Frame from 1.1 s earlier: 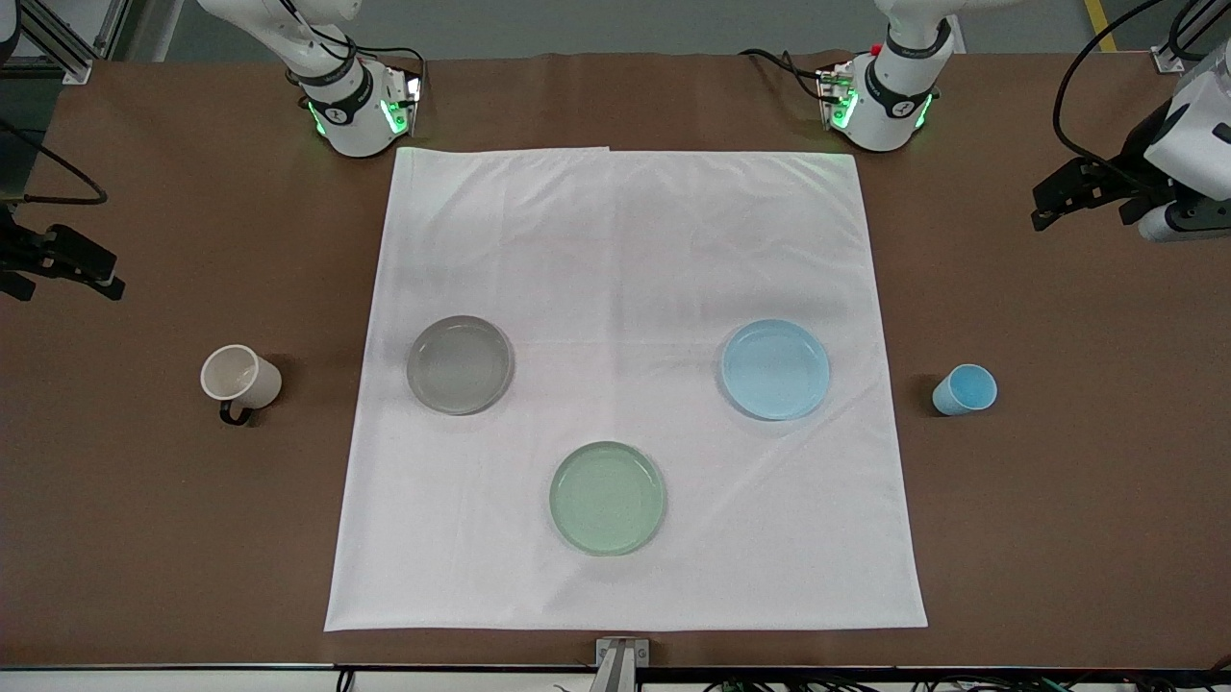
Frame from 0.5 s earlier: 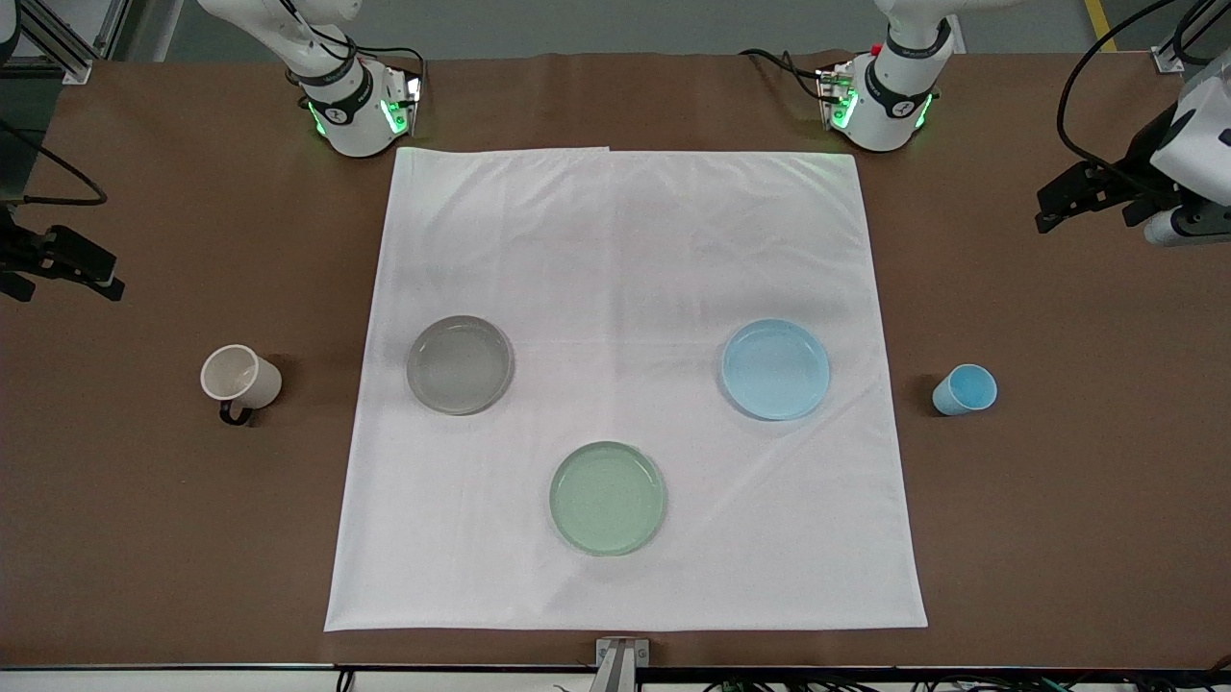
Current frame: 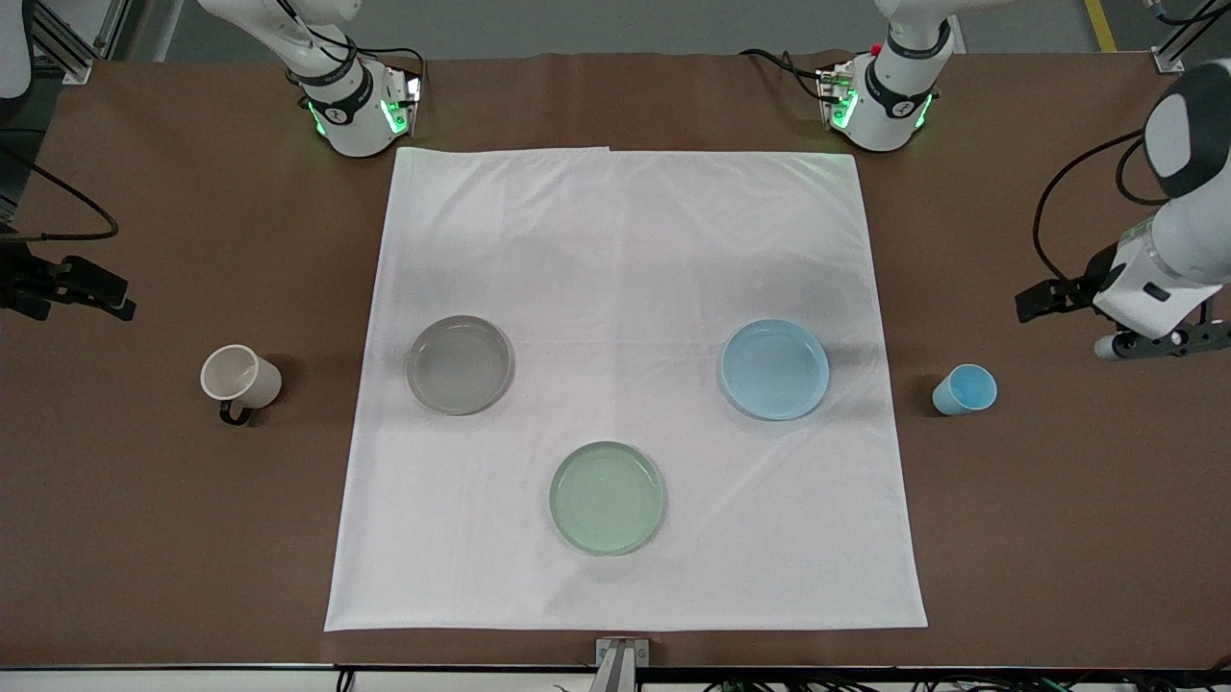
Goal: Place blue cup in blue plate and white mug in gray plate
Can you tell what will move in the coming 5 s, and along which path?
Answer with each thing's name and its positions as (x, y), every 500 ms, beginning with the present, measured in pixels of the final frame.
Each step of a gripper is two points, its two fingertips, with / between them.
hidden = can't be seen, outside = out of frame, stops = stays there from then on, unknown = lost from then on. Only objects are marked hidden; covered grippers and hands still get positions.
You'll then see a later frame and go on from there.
blue cup: (964, 390) (964, 390) (964, 390) (960, 395) (918, 383) (832, 363) (786, 354) (780, 363) (789, 370) stops
white mug with black handle: (240, 381) (240, 381) (240, 381) (240, 381) (240, 381) (240, 380) (246, 366) (306, 338) (435, 336) (452, 352) (451, 353)
robot's left gripper: (1022, 316)/(1091, 308) (981, 373)/(1036, 365) (971, 397)/(1002, 391) (978, 400)/(980, 400) (934, 386)/(936, 386) (837, 363)/(839, 363) (797, 356)/(799, 355) (787, 365)/(796, 363) (812, 389)/(856, 377) (883, 406)/(940, 385) (939, 419)/(1001, 400)
robot's right gripper: (52, 313)/(131, 313) (98, 374)/(164, 377) (157, 421)/(213, 421) (190, 423)/(242, 422) (212, 418)/(247, 418) (224, 419)/(238, 418) (232, 408)/(243, 407) (305, 380)/(317, 379) (433, 381)/(445, 380) (440, 396)/(451, 396) (432, 394)/(457, 394)

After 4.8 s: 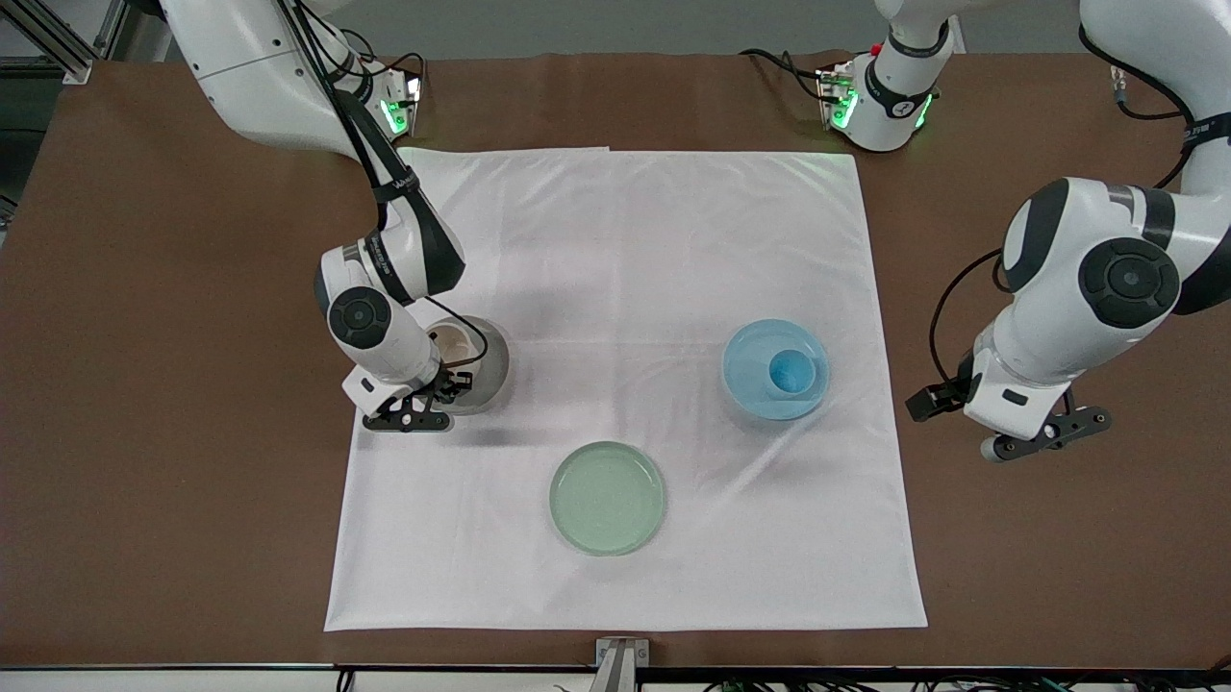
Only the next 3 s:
robot's left gripper: (921, 415)/(982, 395) (948, 422)/(1011, 402) (974, 410)/(1041, 389) (1035, 353)/(1111, 339) (1047, 271)/(1131, 265) (1018, 217)/(1100, 218) (1029, 213)/(1111, 215)
robot's right gripper: (440, 396)/(451, 396) (407, 377)/(451, 377) (258, 286)/(324, 289) (110, 283)/(180, 282) (48, 285)/(129, 283) (31, 287)/(115, 285) (6, 284)/(95, 283)

